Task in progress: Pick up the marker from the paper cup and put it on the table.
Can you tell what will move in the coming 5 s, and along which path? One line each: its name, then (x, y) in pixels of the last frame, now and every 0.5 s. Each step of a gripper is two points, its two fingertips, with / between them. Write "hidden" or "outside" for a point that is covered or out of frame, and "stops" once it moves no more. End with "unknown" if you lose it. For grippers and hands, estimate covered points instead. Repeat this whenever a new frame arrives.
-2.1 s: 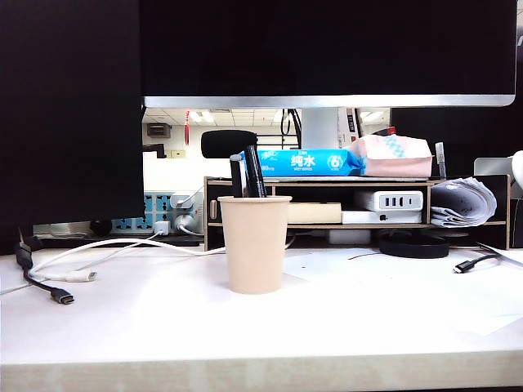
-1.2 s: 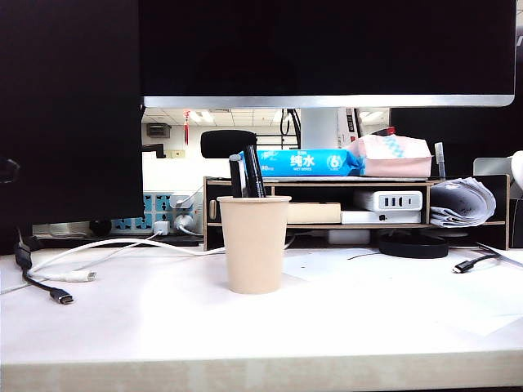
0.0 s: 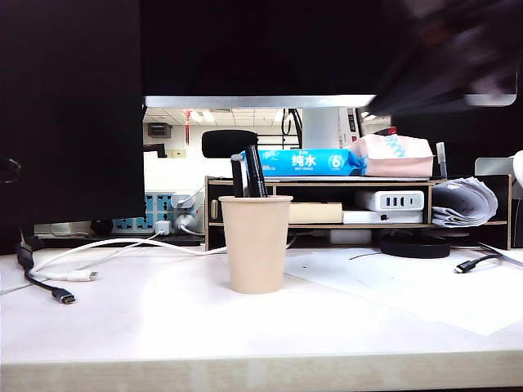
black marker: (261, 209) (261, 209) (261, 209) (261, 209) (261, 209) (259, 209) (260, 181) (284, 121) (357, 168) (358, 229) (350, 245)
robot's left gripper: (29, 182)/(29, 182) (13, 185)/(13, 185) stops
robot's right gripper: (362, 106)/(363, 107) (279, 120)/(294, 127) (248, 115)/(272, 128) (230, 143)/(255, 153) (233, 148)/(249, 154) (235, 154)/(242, 157) (238, 128)/(243, 130) (263, 24)/(270, 28) (342, 117)/(349, 119) (360, 205)/(365, 211) (350, 211)/(355, 217)

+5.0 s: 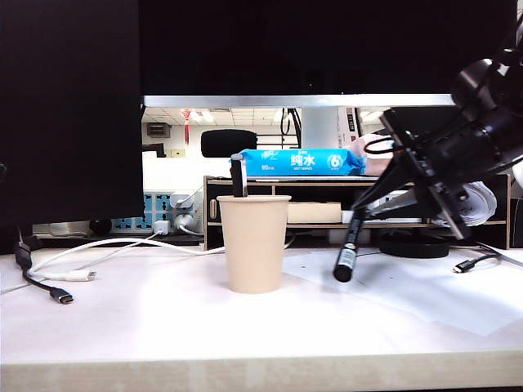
black marker: (351, 243) (342, 269) (318, 282) (293, 282) stops
robot's left gripper: (13, 185)/(13, 185) (13, 185)/(13, 185) (13, 185)/(13, 185) (13, 185)/(13, 185) (13, 185)/(13, 185) outside outside outside stops
robot's right gripper: (353, 210)/(357, 217) (339, 232)/(350, 247) (330, 217)/(339, 235) (367, 81)/(368, 83) outside outside outside outside outside outside outside

